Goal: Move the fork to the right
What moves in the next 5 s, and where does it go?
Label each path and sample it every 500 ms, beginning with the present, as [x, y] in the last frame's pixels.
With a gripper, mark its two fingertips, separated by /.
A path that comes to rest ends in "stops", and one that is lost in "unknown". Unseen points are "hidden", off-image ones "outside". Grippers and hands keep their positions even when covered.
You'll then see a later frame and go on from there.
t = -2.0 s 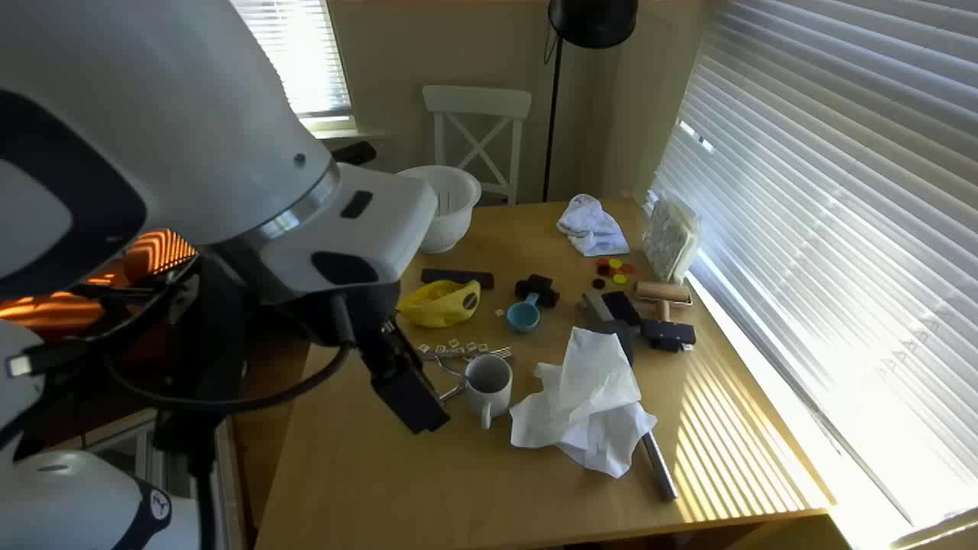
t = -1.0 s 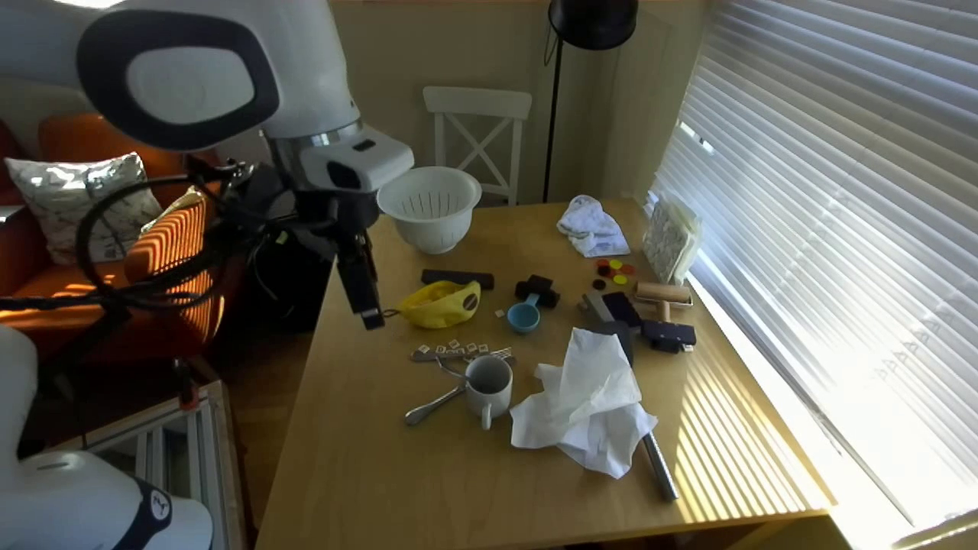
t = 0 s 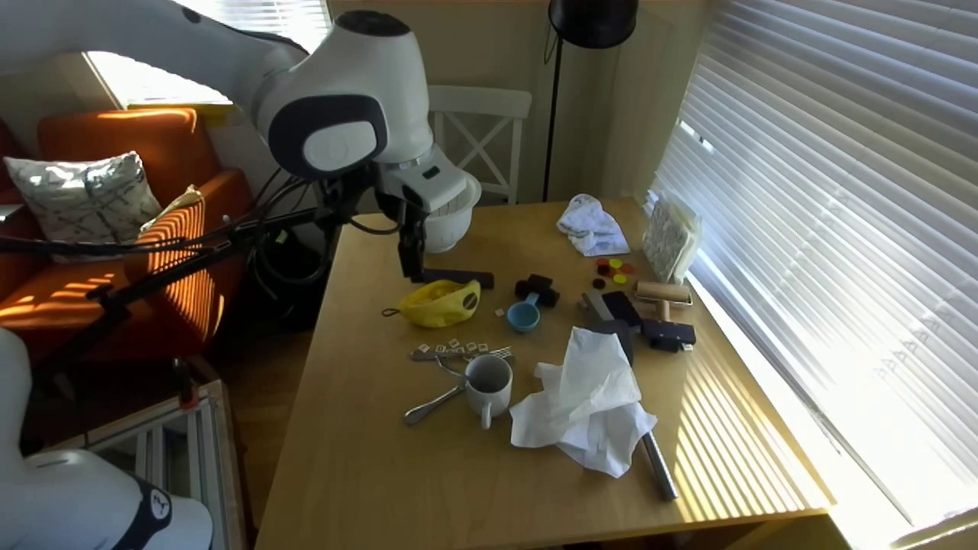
silver fork: [462, 354] [462, 354] [462, 354] [462, 354] [462, 354] [462, 354] [462, 354] [462, 354] [462, 354] [463, 350] [434, 352]
gripper: [420, 280]/[422, 241] [423, 294]/[424, 256] [435, 335]/[442, 297] [435, 356]/[445, 320] [439, 356]/[450, 320] [452, 361]/[463, 327] [458, 364]/[465, 342] [460, 362]/[466, 346] [462, 359]/[464, 352] [463, 354]/[464, 350] [453, 342]/[454, 338]

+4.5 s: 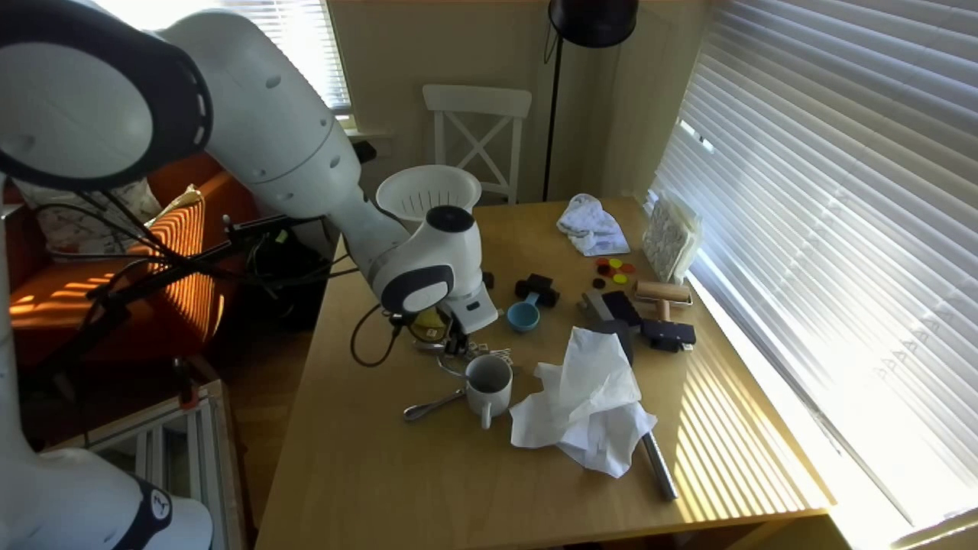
silver fork: [463, 350] [432, 352] [401, 354] [379, 372] [358, 392] [377, 421] [429, 451] [451, 462] stops
gripper: [463, 353]/[464, 349] [450, 343]/[451, 339] [410, 354]/[410, 351] [352, 377]/[353, 373] [357, 407]/[360, 403] [375, 418]/[377, 414] [435, 465]/[437, 460] [452, 461]/[453, 456] [454, 462]/[455, 454] [448, 478]/[455, 443] [407, 456]/[409, 405]

